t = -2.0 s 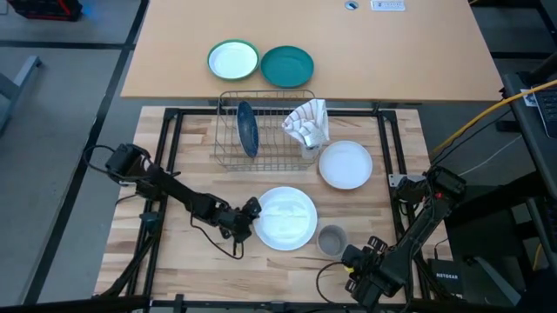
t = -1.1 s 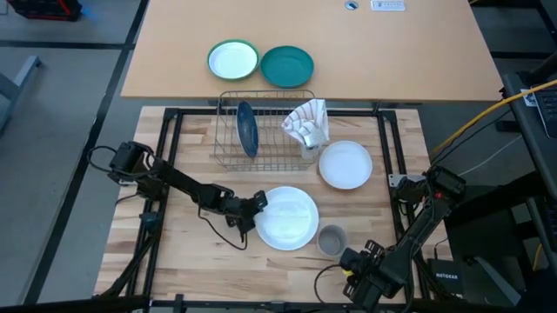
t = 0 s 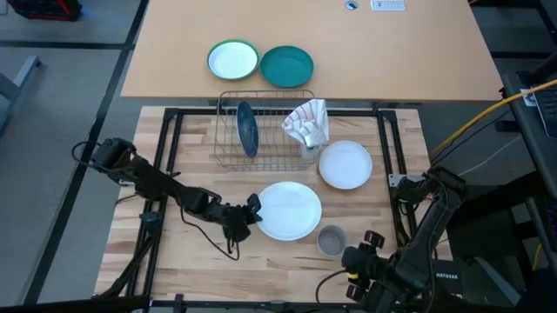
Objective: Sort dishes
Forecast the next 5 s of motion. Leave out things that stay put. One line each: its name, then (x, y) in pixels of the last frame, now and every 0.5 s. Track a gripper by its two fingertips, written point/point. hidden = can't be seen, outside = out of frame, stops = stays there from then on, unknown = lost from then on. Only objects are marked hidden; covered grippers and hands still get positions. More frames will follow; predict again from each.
large white plate: (289, 210) (282, 216) (277, 220) (277, 221) (278, 221) (276, 221) (272, 219) (267, 211) (251, 191) (235, 159) (224, 127)
robot's left gripper: (262, 220)/(262, 220) (255, 227)/(255, 227) (250, 232)/(250, 232) (251, 232)/(251, 232) (253, 233)/(253, 233) (252, 231)/(251, 234) (254, 231)/(251, 235) (250, 219)/(248, 225) (226, 187)/(226, 194) (210, 174)/(210, 181) (210, 179)/(210, 185)
robot's right gripper: (346, 267)/(350, 255) (324, 252)/(325, 239) (299, 246)/(296, 233) (295, 257)/(291, 245) (288, 244)/(286, 237) (286, 240)/(286, 236) (284, 238)/(283, 235) (277, 229)/(277, 226) (258, 216)/(259, 213) (232, 179)/(233, 177) (221, 147)/(223, 145)

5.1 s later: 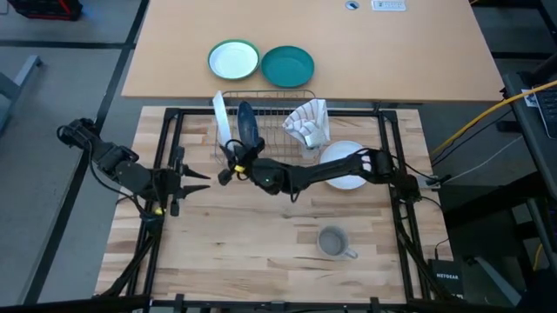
large white plate: (223, 123) (227, 125) (232, 125) (234, 128) (234, 128) (233, 128) (233, 129) (230, 132) (223, 140) (221, 143) (217, 147)
dark blue plate: (248, 129) (248, 129) (249, 129) (248, 129) (247, 129) (245, 129) (245, 129) (243, 133) (235, 140) (232, 143) (227, 147)
wire dish rack: (265, 131) (265, 131) (267, 130) (267, 130) (265, 131) (263, 132) (263, 132) (260, 134) (254, 140) (252, 143) (248, 145)
white striped towel: (307, 123) (307, 123) (309, 123) (308, 123) (306, 123) (305, 124) (305, 124) (302, 126) (296, 130) (294, 131) (289, 131)
robot's right gripper: (221, 145)/(223, 143) (225, 138)/(227, 137) (228, 133)/(230, 132) (228, 136)/(232, 133) (220, 140)/(227, 135) (220, 144)/(226, 138) (222, 150)/(228, 143) (220, 156)/(225, 149) (213, 155)/(218, 147) (216, 149)/(222, 141) (212, 153)/(217, 145)

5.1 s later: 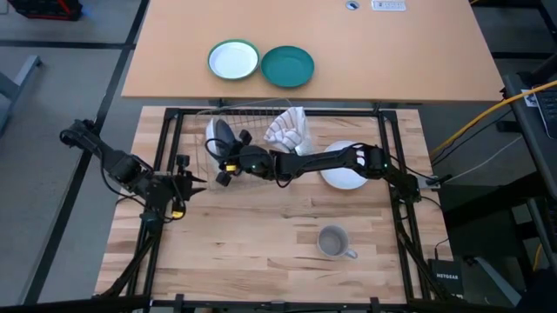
robot's right gripper: (211, 155)/(215, 146) (214, 148)/(219, 139) (215, 140)/(221, 132) (217, 144)/(223, 136) (219, 143)/(225, 135) (211, 127)/(217, 117) (251, 129)/(254, 117) (304, 174)/(304, 163) (340, 195)/(338, 186) (364, 198)/(362, 189) (363, 189)/(361, 180)

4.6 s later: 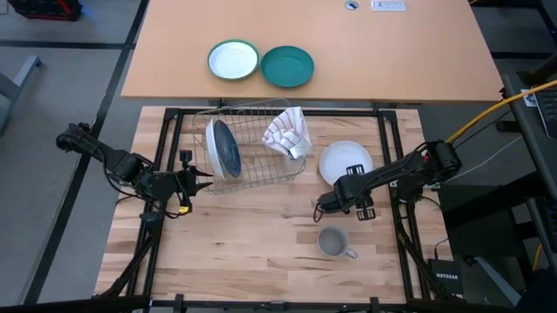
small white plate: (346, 164) (346, 164) (346, 164) (345, 164) (343, 164) (329, 169) (295, 160) (261, 151) (234, 140) (222, 128) (217, 123)
robot's right gripper: (366, 196)/(364, 187) (359, 189)/(357, 180) (355, 191)/(353, 183) (355, 188)/(355, 186) (351, 187)/(351, 187) (340, 203)/(340, 203) (318, 242)/(318, 241) (267, 204)/(267, 204) (241, 170)/(241, 170) (231, 158)/(231, 157) (226, 155)/(226, 154)

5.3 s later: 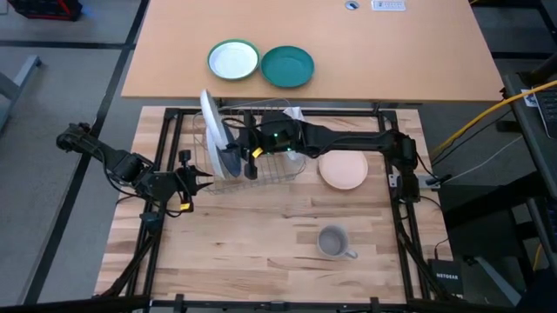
small white plate: (214, 120) (219, 147) (231, 155) (230, 152) stops
robot's right gripper: (222, 151)/(222, 151) (228, 184)/(228, 184) (233, 187)/(233, 187) (231, 177)/(231, 176) (232, 172)/(232, 172) (229, 171)/(230, 170) (225, 172)/(225, 172) (232, 172)/(232, 172) (231, 171)/(231, 170) (230, 169)/(230, 169) (230, 164)/(230, 164)

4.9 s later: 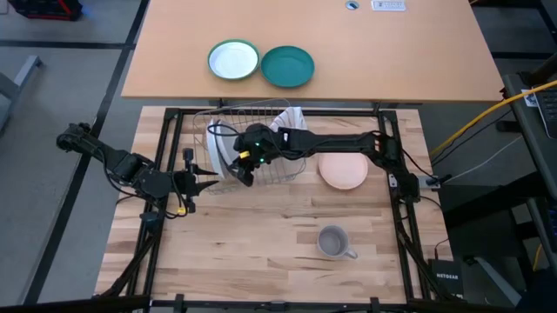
robot's left gripper: (218, 175)/(218, 180) (218, 175)/(218, 180) (218, 175)/(218, 180) (218, 175)/(218, 180) (218, 175)/(218, 180) (218, 175)/(218, 180) (218, 175)/(218, 180) (218, 175)/(218, 180) (218, 175)/(218, 180) (218, 175)/(218, 180) (221, 157)/(222, 162)
robot's right gripper: (230, 166)/(231, 165) (225, 166)/(226, 165) (229, 163)/(229, 163) (237, 160)/(237, 159) (236, 162)/(238, 158) (234, 166)/(236, 161) (229, 157)/(230, 151) (232, 165)/(232, 159) (230, 174)/(229, 167) (232, 165)/(232, 158) (236, 164)/(236, 157)

